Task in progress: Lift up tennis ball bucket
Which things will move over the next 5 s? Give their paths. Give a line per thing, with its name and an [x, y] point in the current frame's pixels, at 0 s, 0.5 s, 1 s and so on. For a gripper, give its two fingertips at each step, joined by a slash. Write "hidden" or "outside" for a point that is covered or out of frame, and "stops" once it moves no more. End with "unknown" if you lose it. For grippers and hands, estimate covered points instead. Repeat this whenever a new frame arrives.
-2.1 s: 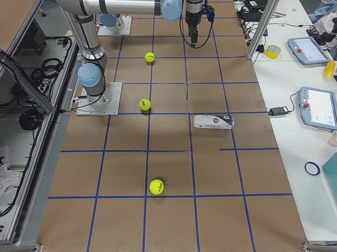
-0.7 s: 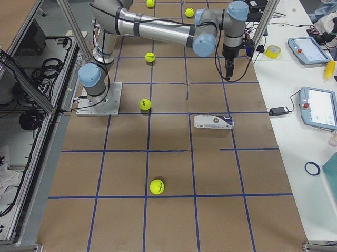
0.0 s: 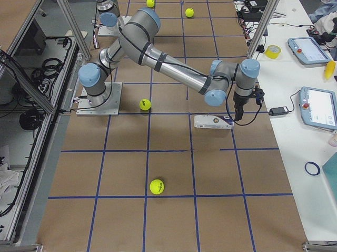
white tennis ball can: [214, 122] [214, 122] [214, 121] [214, 120] [214, 118] [210, 97] [205, 76] [201, 54] [198, 47] [194, 45] [191, 44]
left gripper: [237, 121]/[236, 115] [236, 126]/[235, 119] [235, 128]/[234, 122] [235, 126]/[234, 121] [234, 123]/[234, 118] [228, 97]/[226, 93] [221, 71]/[219, 68] [215, 45]/[211, 42] [203, 35]/[198, 34] [196, 33]/[192, 32] [192, 31]/[187, 31]

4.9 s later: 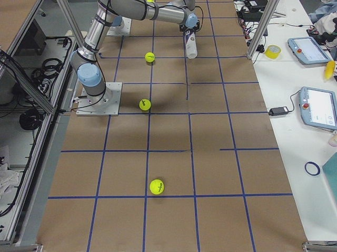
white tennis ball can: [191, 44] [191, 44] [191, 45] [192, 45] [192, 45] [192, 45] [192, 45] [192, 45] [195, 38] [198, 32] [199, 24]
left gripper: [192, 31]/[187, 31] [192, 30]/[187, 30] [193, 28]/[187, 28] [194, 26]/[186, 26] [194, 24]/[187, 24] [194, 21]/[187, 22] [189, 26]/[185, 28] [183, 30]/[181, 33] [183, 32]/[181, 35] [182, 34]/[181, 37] [180, 33]/[180, 37]
right gripper: outside outside outside outside outside outside [188, 21]/[193, 21] [187, 33]/[191, 33] [192, 26]/[195, 26] [196, 19]/[199, 19] [198, 12]/[201, 12]

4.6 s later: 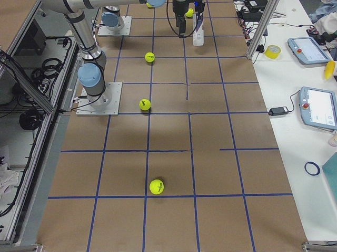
white tennis ball can: [199, 30] [200, 22] [201, 22] [201, 26] [201, 28] stops
right gripper: [197, 17]/[200, 17] [198, 11]/[201, 11] [199, 11]/[202, 11] [200, 15]/[203, 15] [199, 17]/[203, 17] [199, 20]/[203, 20] outside outside outside outside outside

